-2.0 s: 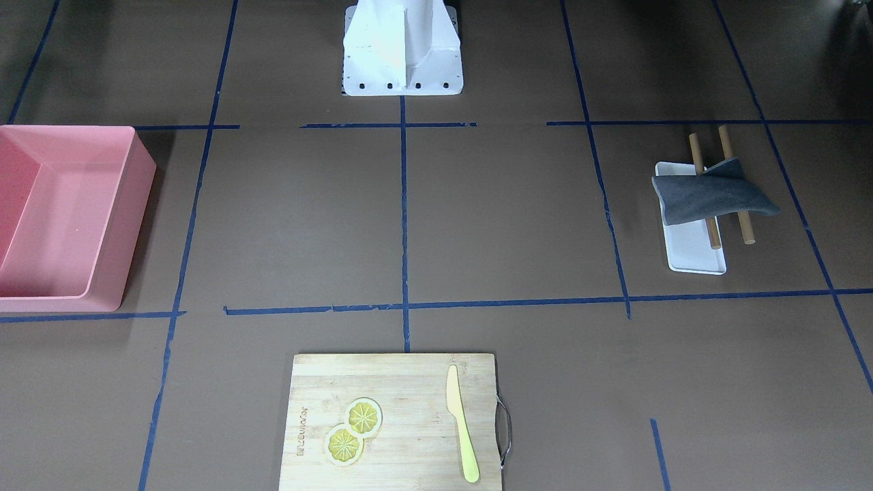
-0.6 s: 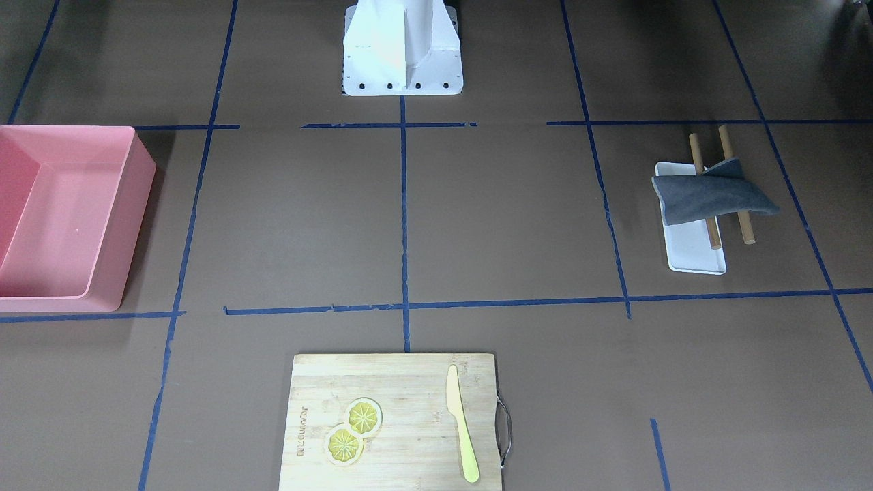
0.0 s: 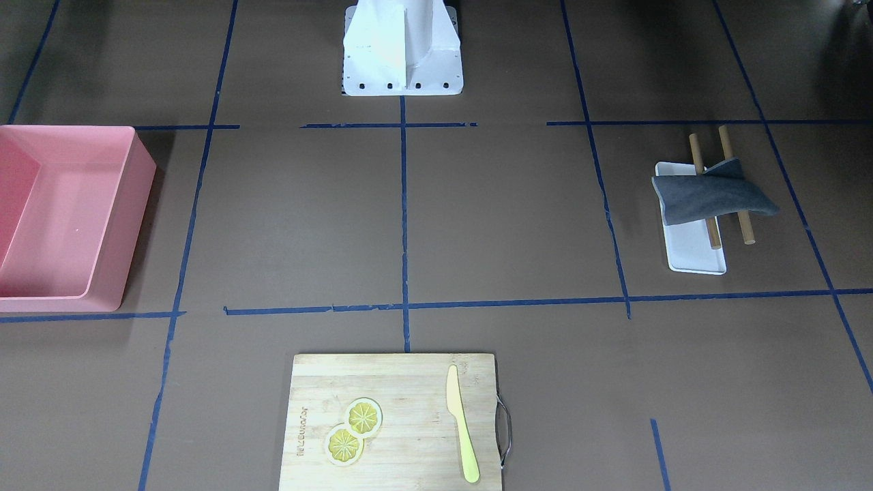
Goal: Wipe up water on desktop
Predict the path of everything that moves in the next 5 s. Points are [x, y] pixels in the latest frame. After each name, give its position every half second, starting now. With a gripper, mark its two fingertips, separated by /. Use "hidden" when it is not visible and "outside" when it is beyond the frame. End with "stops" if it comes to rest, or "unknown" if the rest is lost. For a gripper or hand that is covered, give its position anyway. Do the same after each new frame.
grey cloth: [711, 195] [711, 195] [710, 195] [708, 196] [708, 197] [707, 198] [654, 193] [602, 188] [516, 190] [438, 193] [421, 195]
robot's left gripper: outside [844, 196]/[791, 189] [761, 192]/[712, 186] [753, 194]/[710, 189] [743, 196]/[724, 194] [741, 199]/[737, 198] [735, 194]/[731, 194] [663, 184]/[659, 184] [532, 170]/[529, 171] [462, 184]/[458, 185] [438, 191]/[435, 192]
robot's right gripper: outside outside outside outside outside outside outside [14, 195]/outside [167, 198]/[114, 220] [311, 183]/[261, 205] [371, 157]/[321, 182]

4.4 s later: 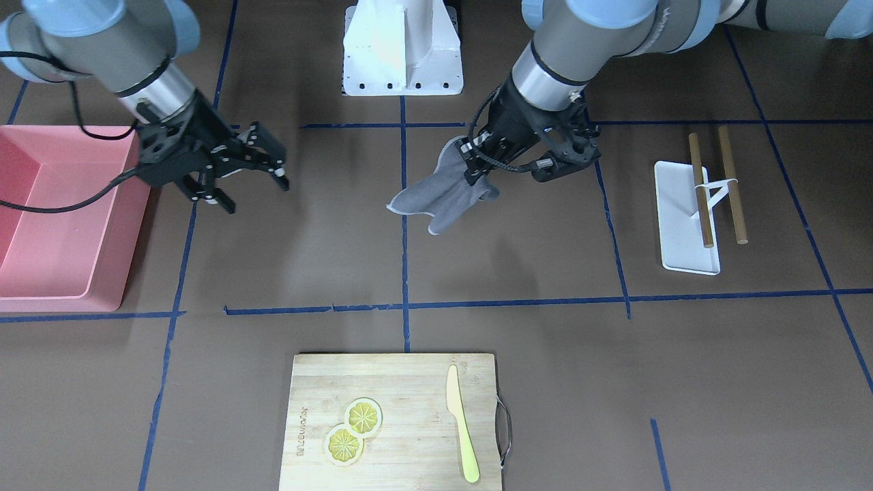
grey cloth: [442, 192] [425, 195] [408, 197] [392, 199] [382, 194] [372, 189] [370, 189] [371, 190] [345, 194] [319, 198] [293, 202]
robot's left gripper: [474, 180]/[470, 181] [443, 191]/[440, 193] [428, 187]/[425, 189] [420, 186]/[417, 188] [406, 177]/[403, 179] [397, 172]/[394, 174] [395, 170]/[391, 172] [399, 163]/[384, 172] [411, 157]/[373, 175] [423, 163]/[382, 182] [442, 176]/[402, 197]
robot's right gripper: [285, 188]/[234, 210] [362, 161]/[312, 187] [390, 151]/[340, 176] [400, 145]/[351, 170] [403, 145]/[354, 171] [404, 146]/[358, 170] [389, 162]/[369, 171] [377, 167]/[375, 168] [375, 168]/[373, 168] [340, 170]/[338, 171] [285, 182]/[283, 183]

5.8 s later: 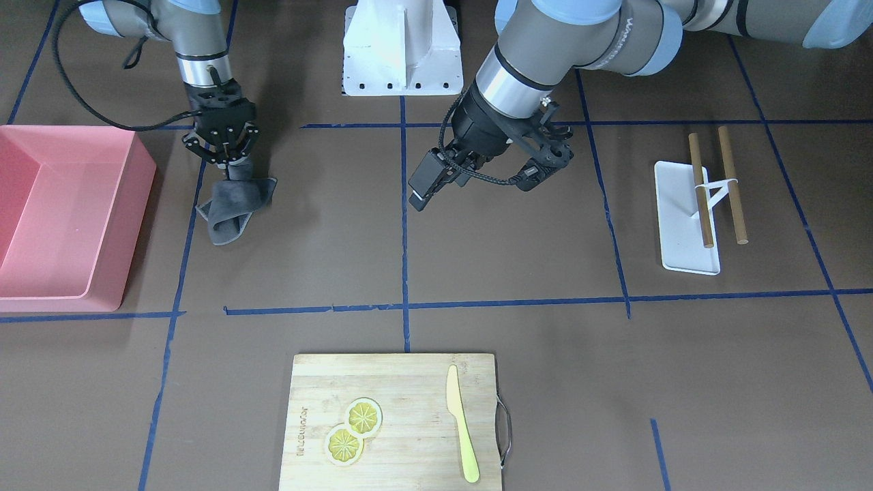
grey cloth: [235, 206] [304, 202] [303, 206] [287, 210] [247, 209] [245, 208] [267, 207] [288, 206] [266, 204] [268, 201] [303, 198]
robot's left gripper: [455, 185]/[416, 207] [494, 197]/[456, 218] [551, 196]/[513, 213] [582, 199]/[545, 217] [601, 203]/[565, 221] [659, 207]/[619, 219] [771, 194]/[723, 198] [835, 179]/[782, 179] [845, 175]/[793, 175] [853, 170]/[802, 172] [854, 168]/[803, 170]
robot's right gripper: [237, 181]/[235, 181] [316, 180]/[315, 181] [355, 183]/[354, 184] [291, 191]/[289, 192] [225, 183]/[223, 184] [287, 186]/[285, 186] [364, 183]/[363, 184] [331, 183]/[329, 184] [255, 183]/[253, 184] [289, 179]/[288, 180] [354, 172]/[352, 173]

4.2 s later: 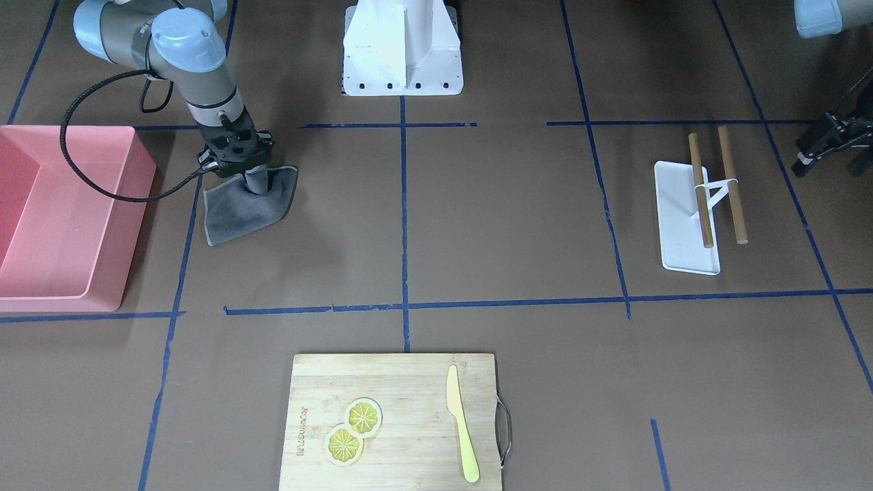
grey cloth: [248, 203] [283, 200] [318, 196] [232, 182] [149, 190] [83, 205] [53, 221] [57, 229] stops
robot's left gripper: [849, 173]/[797, 174] [854, 169]/[803, 171] [854, 168]/[803, 170] [854, 168]/[803, 170] [854, 169]/[803, 171] [853, 169]/[802, 171] [853, 169]/[802, 171] [866, 160]/[814, 159] outside outside outside
robot's right gripper: [254, 181]/[252, 181] [326, 176]/[325, 176] [351, 172]/[349, 173] [230, 157]/[228, 157] [49, 145]/[46, 146] outside [5, 179]/outside outside outside outside outside

